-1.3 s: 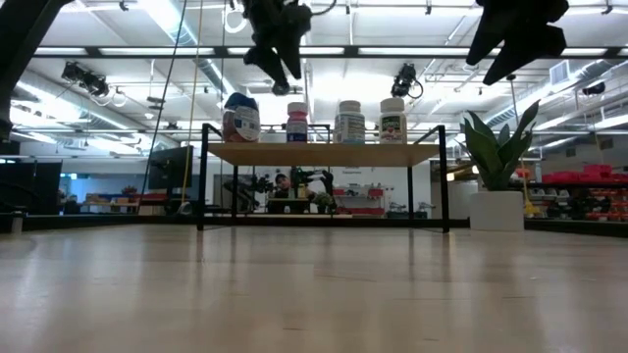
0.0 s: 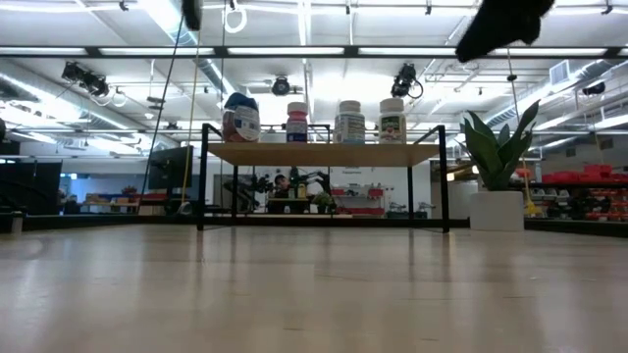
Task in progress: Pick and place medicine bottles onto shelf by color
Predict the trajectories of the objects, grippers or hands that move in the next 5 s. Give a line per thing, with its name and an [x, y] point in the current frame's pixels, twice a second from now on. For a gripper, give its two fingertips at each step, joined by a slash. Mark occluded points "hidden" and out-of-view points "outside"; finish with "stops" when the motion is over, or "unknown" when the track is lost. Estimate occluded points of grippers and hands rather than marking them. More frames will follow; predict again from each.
robot's left gripper: outside outside [191, 18]/[191, 18] [185, 47]/[185, 47] [188, 61]/[186, 58] [189, 75]/[187, 73] stops
robot's right gripper: [455, 52]/[459, 60] [448, 70]/[447, 71] [451, 94]/[451, 94] [446, 115]/[446, 115] [451, 104]/[451, 105] [448, 95]/[448, 96] [454, 45]/[453, 46] [468, 10]/[467, 12] stops

